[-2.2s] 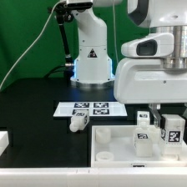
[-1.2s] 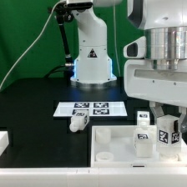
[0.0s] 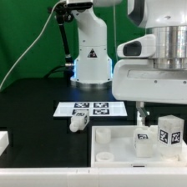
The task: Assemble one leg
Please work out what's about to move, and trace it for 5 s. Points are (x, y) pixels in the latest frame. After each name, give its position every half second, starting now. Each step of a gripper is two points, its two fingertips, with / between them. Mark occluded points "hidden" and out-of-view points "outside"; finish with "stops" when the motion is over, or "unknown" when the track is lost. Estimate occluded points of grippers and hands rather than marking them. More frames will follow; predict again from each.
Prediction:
white tagged furniture leg: (170, 137) (170, 137) (170, 138) (169, 138) (169, 138) (167, 140) (169, 140) (170, 141) (170, 141) (170, 141) (172, 141)
gripper: (152, 126)/outside (152, 126)/outside (156, 127)/(185, 125) (163, 127)/(178, 126) (162, 127)/(179, 128) (160, 129)/(173, 132) (157, 127)/(177, 132) (148, 127)/outside (153, 130)/outside (160, 130)/(182, 129) (164, 130)/(180, 130)

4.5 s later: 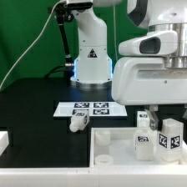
gripper: (160, 130)/(182, 129) (164, 130)/(180, 130) (165, 128)/(183, 131) (169, 128)/(181, 132) (167, 127)/(181, 133) (154, 126)/outside (153, 128)/outside (152, 130)/outside (155, 131)/(180, 131) (159, 130)/(177, 131) (166, 129)/(181, 133)

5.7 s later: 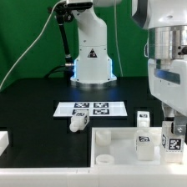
gripper: (172, 128)/(178, 133) (167, 127)/(178, 135) (153, 126)/(185, 134) (151, 127)/outside (152, 128)/outside (157, 129)/(184, 130) (162, 129)/(179, 130) (163, 126)/(177, 129) (166, 125)/(172, 129) (159, 123)/(178, 132) (152, 123)/outside

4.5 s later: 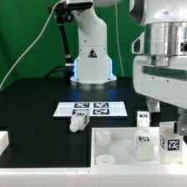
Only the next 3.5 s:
gripper: (159, 123)/(178, 132) (152, 123)/outside (153, 124)/outside (157, 125)/outside (167, 126)/(183, 127) (166, 126)/(183, 127) (163, 125)/(179, 129) (165, 124)/(176, 128)

